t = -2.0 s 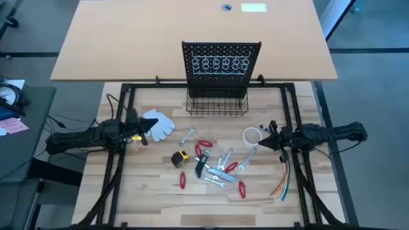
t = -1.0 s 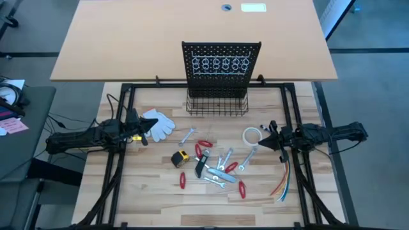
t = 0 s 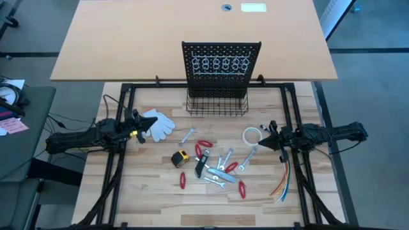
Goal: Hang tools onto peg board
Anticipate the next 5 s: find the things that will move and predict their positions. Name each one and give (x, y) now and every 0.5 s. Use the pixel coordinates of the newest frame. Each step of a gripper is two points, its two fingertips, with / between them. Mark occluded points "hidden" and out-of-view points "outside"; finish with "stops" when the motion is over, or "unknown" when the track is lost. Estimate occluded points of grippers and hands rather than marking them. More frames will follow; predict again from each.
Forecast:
robot's left gripper: (158, 119)/(158, 119) (162, 122)/(162, 122) (172, 121)/(172, 121) (181, 118)/(183, 122) (186, 132)/(188, 136) (180, 150)/(183, 156) (170, 152)/(174, 158) (167, 146)/(171, 152) (165, 134)/(170, 140) (176, 139)/(180, 146) (174, 145)/(177, 155)
robot's right gripper: (258, 144)/(258, 143) (258, 144)/(258, 143) (258, 144)/(258, 143) (258, 144)/(258, 143) (258, 144)/(258, 143) (258, 144)/(258, 143) (258, 144)/(258, 143) (264, 138)/(264, 137) (270, 130)/(270, 129) (254, 130)/(254, 125) (248, 133)/(248, 126)

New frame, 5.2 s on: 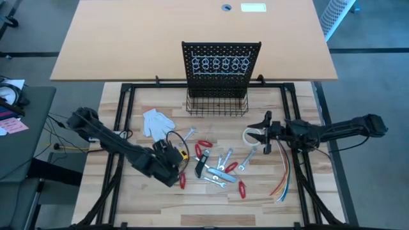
yellow and black tape measure: (180, 158) (180, 158) (180, 157) (181, 157) (185, 147) (193, 123) (193, 117) stops
robot's left gripper: (174, 153)/(178, 163) (172, 152)/(180, 161) (172, 153)/(180, 162) (176, 155)/(181, 162) (182, 149)/(186, 157) (191, 117)/(192, 126) (191, 108)/(191, 117) stops
robot's right gripper: (247, 133)/(247, 126) (246, 135)/(246, 129) (245, 140)/(245, 134) stops

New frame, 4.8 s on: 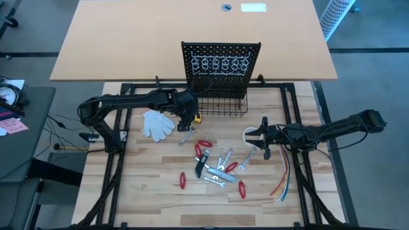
robot's left gripper: (190, 108)/(190, 120) (191, 106)/(192, 118) (182, 108)/(184, 122) (176, 128)/(181, 140) (179, 142)/(185, 153) (174, 147)/(181, 158) stops
robot's right gripper: (245, 140)/(245, 134) (245, 140)/(245, 134) (245, 140)/(245, 135) (246, 151)/(244, 145) (219, 162)/(216, 151) (206, 168)/(201, 158) (201, 165)/(198, 162) (199, 161)/(198, 159) (202, 170)/(198, 159) stops

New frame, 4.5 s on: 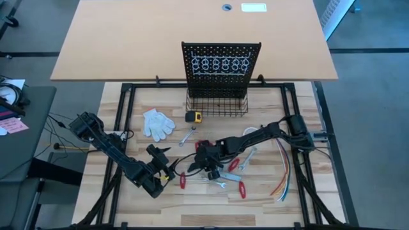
black utility knife: (199, 164) (200, 160) (200, 156) (201, 152) (214, 124) (224, 102) (224, 103) (224, 106) (225, 108) (226, 111) (226, 112)
robot's right gripper: (201, 168)/(199, 162) (202, 170)/(199, 161) (200, 169)/(199, 164) (201, 156)/(199, 150) (222, 107)/(223, 101) (221, 106)/(221, 101) (222, 104)/(222, 99) (224, 106)/(224, 98) (225, 103)/(225, 94) (230, 105)/(230, 95) (238, 143)/(237, 135)

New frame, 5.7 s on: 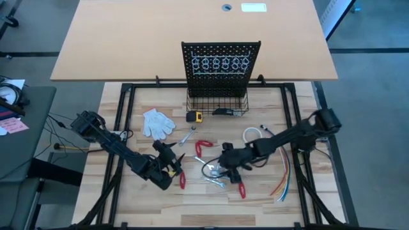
grey utility knife: (226, 176) (225, 175) (227, 172) (228, 169) (229, 152) (228, 131) (227, 112) (228, 99) stops
robot's right gripper: (220, 174)/(218, 163) (223, 176)/(221, 165) (225, 175)/(224, 164) (230, 175)/(230, 164) (231, 166)/(230, 160) (227, 123)/(227, 117) (225, 103)/(226, 97) (228, 102)/(229, 96) (228, 103)/(230, 96) (228, 103)/(229, 96) (230, 116)/(230, 112)

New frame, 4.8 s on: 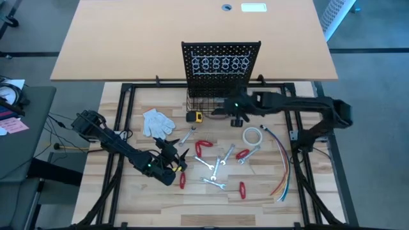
white tape roll: (252, 136) (252, 136) (252, 136) (252, 136) (252, 136) (245, 136) (237, 153) (231, 170) stops
robot's left gripper: (180, 139)/(189, 149) (180, 140)/(189, 150) (181, 140)/(189, 149) (183, 141)/(191, 151) (183, 141)/(191, 151) (186, 141)/(194, 151) (208, 154)/(208, 167) (226, 161)/(224, 173) (226, 164)/(224, 174) (228, 168)/(226, 174) (227, 171)/(225, 175)
robot's right gripper: (228, 108)/(229, 102) (236, 139)/(236, 135) (245, 153)/(245, 150) (249, 146)/(250, 139) (253, 148)/(254, 143) (248, 147)/(248, 146) (234, 167)/(233, 165) (237, 180)/(235, 178) stops

